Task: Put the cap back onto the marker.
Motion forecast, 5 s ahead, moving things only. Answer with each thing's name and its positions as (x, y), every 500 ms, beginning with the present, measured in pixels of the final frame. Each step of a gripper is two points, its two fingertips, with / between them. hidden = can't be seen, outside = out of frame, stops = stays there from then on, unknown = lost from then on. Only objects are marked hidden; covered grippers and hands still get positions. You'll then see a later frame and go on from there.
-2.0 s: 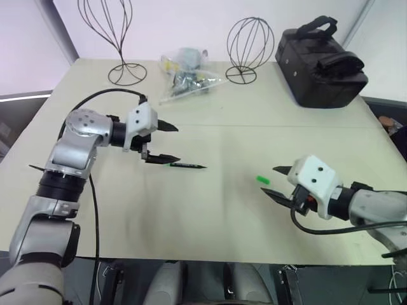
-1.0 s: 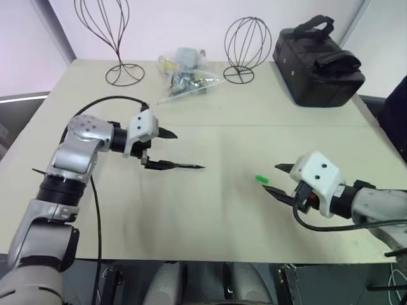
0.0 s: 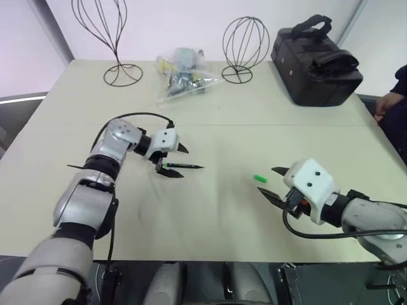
black marker: (184, 166) (184, 166) (183, 167) (188, 165) (199, 158) (202, 153) (198, 152) (198, 151) (199, 151) (205, 158) (219, 162)
green marker cap: (261, 179) (261, 179) (261, 179) (261, 179) (261, 179) (261, 179) (261, 179) (261, 179) (258, 180) (262, 176) (268, 165)
left gripper: (189, 153)/(184, 177) (188, 155)/(183, 178) (184, 164)/(182, 172) (189, 163)/(188, 167) (200, 156)/(199, 160) (203, 150)/(202, 155) (199, 149)/(198, 154) (199, 149)/(198, 154) (200, 149)/(199, 154) (206, 155)/(205, 160) (219, 160)/(217, 165)
right gripper: (270, 168)/(257, 187) (273, 168)/(258, 186) (274, 168)/(259, 186) (275, 168)/(260, 186) (275, 165)/(261, 182) (269, 162)/(259, 178) (261, 171)/(254, 186) (260, 172)/(252, 186) (257, 178)/(255, 183) (262, 174)/(259, 179) (268, 161)/(266, 167)

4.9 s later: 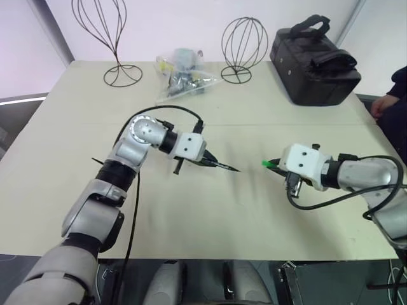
black marker: (218, 164) (221, 156) (229, 155) (232, 155) stops
green marker cap: (269, 165) (266, 165) (261, 160) (259, 160) (257, 160) (255, 159) (253, 158) (252, 155) (250, 155) stops
left gripper: (218, 161)/(216, 166) (221, 153)/(220, 158) (228, 152)/(226, 157) (229, 152)/(228, 157) (230, 152)/(229, 157) (230, 152)/(228, 157) (229, 151)/(228, 156) stops
right gripper: (268, 161)/(266, 167) (265, 161)/(263, 166) (261, 158)/(259, 163) (259, 157)/(257, 163) (258, 158)/(256, 163) (256, 157)/(254, 162) (253, 156)/(252, 161) (252, 153)/(251, 158) (250, 152)/(249, 158) stops

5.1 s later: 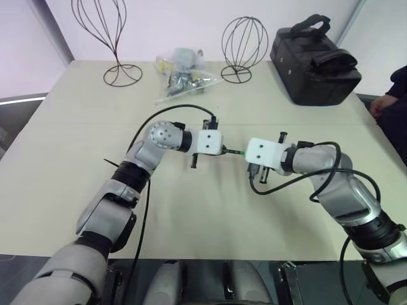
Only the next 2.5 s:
black marker: (233, 152) (244, 151) (223, 145) (198, 155) (171, 169) (168, 172)
green marker cap: (247, 154) (261, 154) (241, 144) (211, 146) (182, 157) (181, 159)
left gripper: (227, 149)/(226, 153) (241, 148)/(240, 153) (221, 142)/(221, 147) (195, 155)/(197, 159) (167, 168)/(173, 174) (158, 165)/(176, 180)
right gripper: (248, 151)/(247, 156) (262, 152)/(256, 172) (285, 159)/(277, 175) (261, 155)/(251, 170) (243, 166)/(236, 183) (242, 166)/(235, 184)

